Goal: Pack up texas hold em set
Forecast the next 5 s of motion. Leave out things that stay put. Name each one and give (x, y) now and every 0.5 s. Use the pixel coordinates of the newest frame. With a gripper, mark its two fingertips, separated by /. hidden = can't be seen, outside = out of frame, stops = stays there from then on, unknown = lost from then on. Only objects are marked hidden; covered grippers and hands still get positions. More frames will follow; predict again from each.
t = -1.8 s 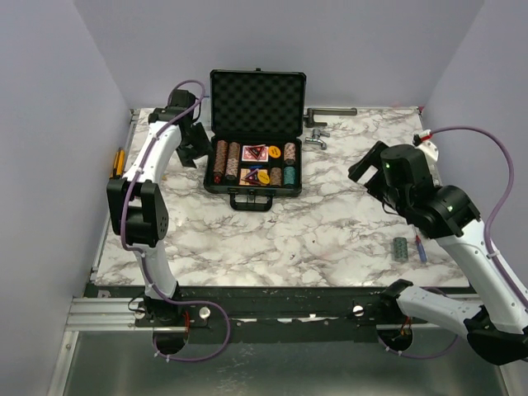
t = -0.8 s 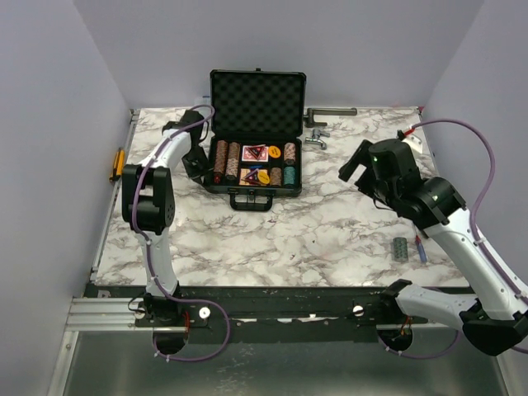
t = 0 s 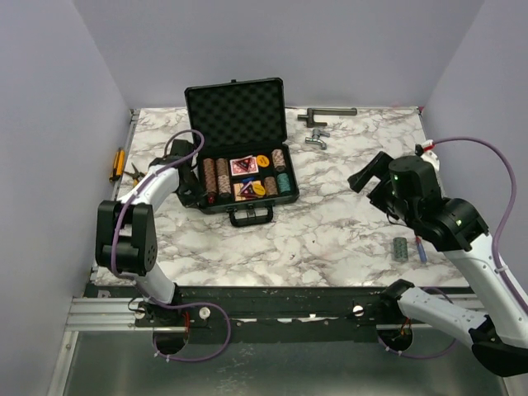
black poker set case: (241, 150) (231, 166) (226, 178) (224, 182) stops
robot's left gripper: (201, 207)/(201, 207) (200, 230)/(200, 230) (200, 251)/(200, 251) (187, 258)/(208, 243) (175, 187)/(199, 176) (158, 132)/(180, 118) (146, 114)/(160, 98) (141, 107)/(147, 95) (153, 123)/(156, 115) (168, 132)/(170, 125) (180, 138)/(183, 132)
robot's right gripper: (351, 178)/(377, 196) (347, 192)/(372, 209) (346, 198)/(371, 216) (343, 199)/(369, 216) (338, 199)/(364, 216) (340, 202)/(365, 220) (343, 208)/(367, 226) (346, 208)/(370, 227) (345, 209)/(370, 227) (345, 209)/(370, 227) (350, 212)/(376, 230)

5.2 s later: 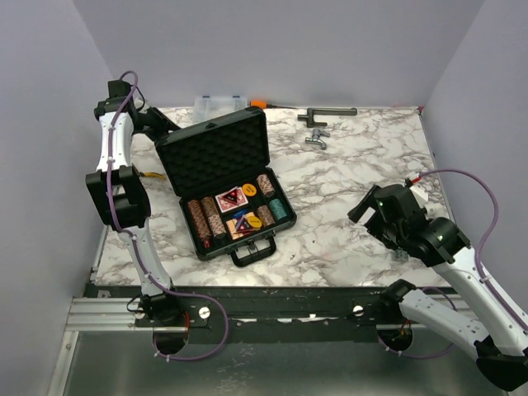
black poker set case: (226, 185) (227, 188) (228, 192) (229, 194) (235, 208) (237, 210) stops
robot's left gripper: (184, 138)/(187, 132) (188, 145)/(191, 140) (190, 154)/(193, 148) (181, 148)/(186, 141) (192, 178)/(196, 173) (179, 174)/(194, 157) (187, 172)/(200, 161) (218, 184)/(222, 183) (226, 207)/(228, 206) (232, 215)/(233, 215) (232, 222)/(232, 222)
robot's right gripper: (351, 213)/(376, 231) (352, 212)/(378, 229) (356, 215)/(382, 232) (356, 214)/(383, 231) (355, 214)/(382, 231) (352, 216)/(379, 232) (345, 220)/(371, 235) (311, 235)/(333, 244) (291, 231)/(305, 235) (271, 249)/(281, 246) (269, 255)/(270, 255)

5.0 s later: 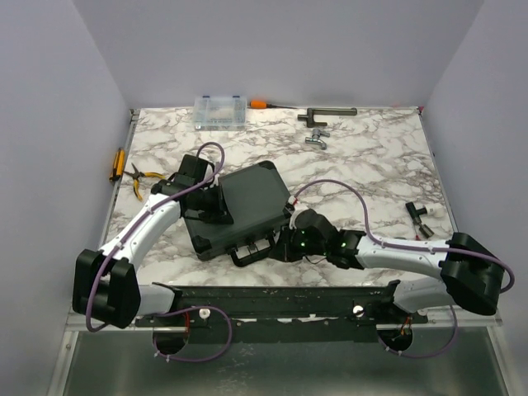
robot's left gripper: (232, 222)/(232, 222) (232, 223)/(232, 223) (228, 227)/(228, 227) (222, 231)/(222, 231) (220, 232)/(220, 232) (220, 232)/(220, 232) (220, 232)/(220, 232) (220, 232)/(220, 232) (217, 234)/(217, 234) (214, 224)/(214, 224) (216, 212)/(217, 212)
robot's right gripper: (269, 255)/(270, 255) (272, 259)/(272, 259) (264, 258)/(264, 258) (258, 259)/(258, 259) (256, 257)/(256, 257) (247, 244)/(247, 244) (253, 244)/(253, 244) (249, 240)/(249, 240) (251, 239)/(251, 239) (252, 240)/(252, 240) (260, 242)/(260, 242)

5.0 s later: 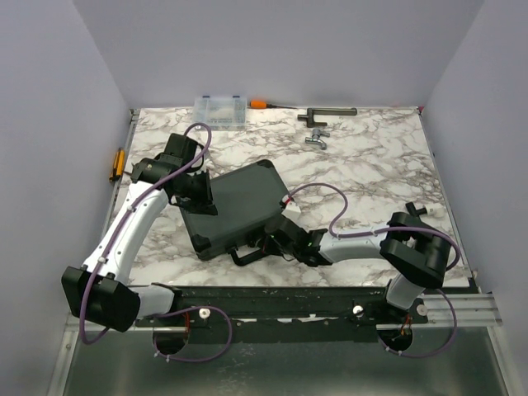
robot's left gripper: (216, 212)/(217, 212) (218, 209)/(218, 209) (218, 209)/(218, 209) (218, 210)/(218, 210) (219, 208)/(219, 208) (219, 205)/(219, 205) (215, 200)/(218, 199) (206, 190)/(213, 189) (170, 182)/(199, 182) (159, 199)/(191, 197) (163, 221)/(191, 217)
robot's right gripper: (260, 242)/(260, 242) (260, 240)/(260, 240) (252, 244)/(252, 244) (250, 245)/(250, 245) (248, 241)/(249, 241) (261, 239)/(261, 239) (276, 231)/(276, 231) (302, 205)/(304, 206) (320, 184)/(348, 184) (347, 181)/(374, 183) (354, 183)/(378, 192)

